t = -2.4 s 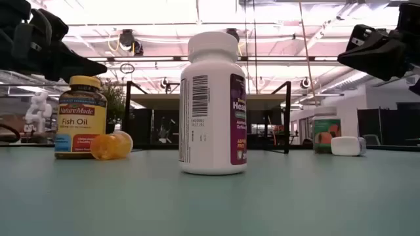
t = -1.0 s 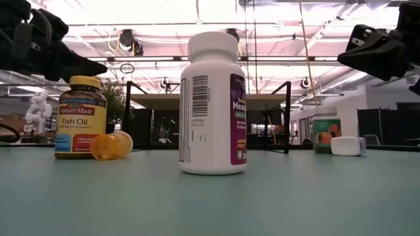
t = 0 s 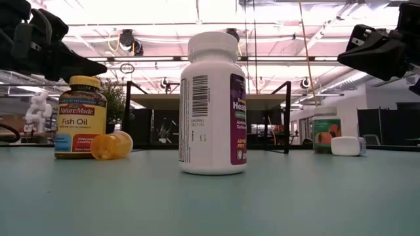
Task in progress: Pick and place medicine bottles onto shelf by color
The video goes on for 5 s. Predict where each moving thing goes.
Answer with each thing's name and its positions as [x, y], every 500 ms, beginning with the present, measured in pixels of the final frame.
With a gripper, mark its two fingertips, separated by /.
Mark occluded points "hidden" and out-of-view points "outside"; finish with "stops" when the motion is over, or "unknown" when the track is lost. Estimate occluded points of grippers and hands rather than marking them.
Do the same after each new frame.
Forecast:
yellow fish oil bottle: [81, 118] [81, 118] [81, 118] [81, 118] [81, 118] [81, 118] [81, 118] [81, 118] [82, 118] [83, 119] [105, 76]
robot's left gripper: [106, 70]/[105, 69] [106, 70]/[105, 69] [106, 70]/[105, 69] [106, 70]/[105, 69] [107, 64]/[106, 63] [109, 41]/[108, 39] [107, 33]/[102, 24] [122, 49]/[116, 37] [95, 87]/[93, 79] [96, 96]/[94, 90] [114, 57]/[110, 49]
robot's right gripper: [341, 73]/[340, 73] [341, 73]/[340, 73] [340, 65]/[339, 64] [339, 63]/[338, 62] [343, 17]/[342, 17] [328, 22]/[327, 23] [320, 49]/[318, 55] [316, 60]/[314, 75] [313, 64]/[313, 79] stops

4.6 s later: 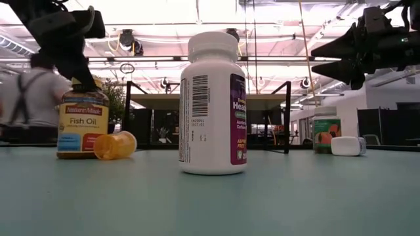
yellow fish oil bottle: [83, 119] [110, 65] [163, 49] [164, 80] [166, 83] stops
orange pill bottle: [115, 146] [117, 146] [101, 146] [89, 146] [96, 146] [100, 146] stops
robot's left gripper: [97, 93]/[95, 88] [126, 41]/[123, 34] [172, 32]/[173, 28] [170, 62]/[172, 60] [170, 72]/[172, 70] [171, 70]/[174, 68] [158, 48]/[164, 47] [153, 38]/[155, 28] [192, 43]/[184, 19] [224, 34]/[215, 3] [235, 24]/outside
robot's right gripper: [312, 65]/[313, 78] [312, 65]/[313, 79] [312, 61]/[313, 72] [312, 65]/[314, 74] [312, 64]/[314, 74] [312, 64]/[314, 74] [312, 64]/[314, 74] [312, 66]/[314, 76] [312, 59]/[313, 71] [312, 63]/[313, 73] [314, 74]/[313, 87]

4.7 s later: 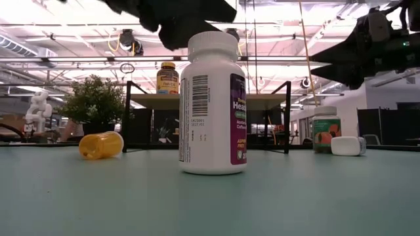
white bottle with purple label: [213, 104] [211, 104] [215, 104] [221, 105] [222, 106] [222, 106] [257, 5] [267, 3] [274, 4] [271, 19] [271, 31]
robot's left gripper: [229, 42]/[233, 19] [225, 53]/[238, 30] [215, 54]/[227, 39] [221, 49]/[237, 26] [221, 64]/[233, 47] [222, 67]/[227, 55] outside outside outside outside [251, 10]/outside
robot's right gripper: [314, 71]/[313, 82] [313, 72]/[312, 86] [312, 67]/[311, 80] [312, 69]/[311, 82] [312, 68]/[311, 82] [322, 47]/[311, 66] [330, 5]/[304, 31] outside/[257, 30] outside/[252, 32] [251, 41]/[248, 51] [263, 52]/[275, 52]

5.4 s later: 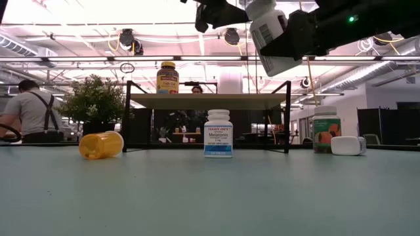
white bottle with purple label: [274, 37] [274, 40] [256, 43] [210, 35] [167, 50] [165, 68] [163, 79] stops
robot's left gripper: [254, 16]/outside [256, 17]/[272, 1] [244, 16]/[259, 4] [203, 1]/outside [172, 33]/[173, 28] [166, 55]/[167, 51] [167, 63]/[169, 59] [161, 50]/[165, 46] [144, 70]/[153, 63] [143, 82]/[158, 79] [136, 82]/[153, 81]
robot's right gripper: [263, 54]/[275, 53] [262, 55]/[275, 55] [271, 19]/[284, 27] [295, 6]/[298, 26] [292, 10]/[291, 31] [291, 11]/[291, 32] [291, 12]/[291, 32] [292, 17]/[291, 36] stops

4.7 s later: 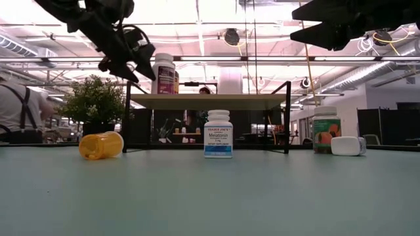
gummy bottle with green label: [327, 130] [327, 130] [327, 130] [327, 130] [327, 130] [324, 130] [319, 124] [315, 114] [303, 67] [275, 47] [243, 51]
robot's left gripper: [140, 81]/[156, 79] [136, 79]/[152, 78] [151, 51]/[162, 41] [184, 40]/[191, 26] [189, 21]/[195, 8] [188, 24]/[194, 11] [188, 23]/[194, 11] [187, 32]/[193, 20] [188, 33]/[193, 17] [199, 29]/[205, 13] [228, 22]/[230, 9]
robot's right gripper: [292, 17]/[291, 38] [292, 18]/[291, 38] [295, 32]/[295, 42] [313, 68]/[323, 68] [317, 98]/[329, 96] [317, 120]/[332, 119] [316, 136]/[328, 136] [310, 124]/[319, 123] [300, 71]/[306, 72] [276, 31]/[279, 38] [241, 64]/[245, 70]

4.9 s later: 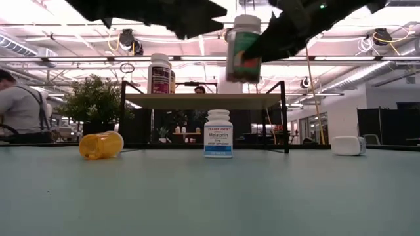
gummy bottle with green label: [245, 50] [235, 55] [232, 56] [214, 54] [176, 50] [163, 57] [158, 67] [154, 75] stops
robot's left gripper: [225, 25]/[227, 12] [237, 35]/[240, 24] [236, 36]/[239, 28] [222, 35]/[225, 27] [178, 29]/[181, 24] [162, 52]/[167, 49] [160, 60]/[165, 58] [159, 62]/[165, 60] [151, 48]/[158, 46] [134, 47]/[141, 42] [146, 43]/[152, 36]
robot's right gripper: [245, 57]/[250, 63] [235, 64]/[237, 71] [234, 63]/[237, 69] [242, 42]/[245, 56] [268, 33]/[268, 51] [267, 31]/[267, 50] [267, 31]/[267, 50] [267, 31]/[267, 49] [267, 31]/[267, 49] [269, 34]/[269, 51] [299, 55]/[308, 69]

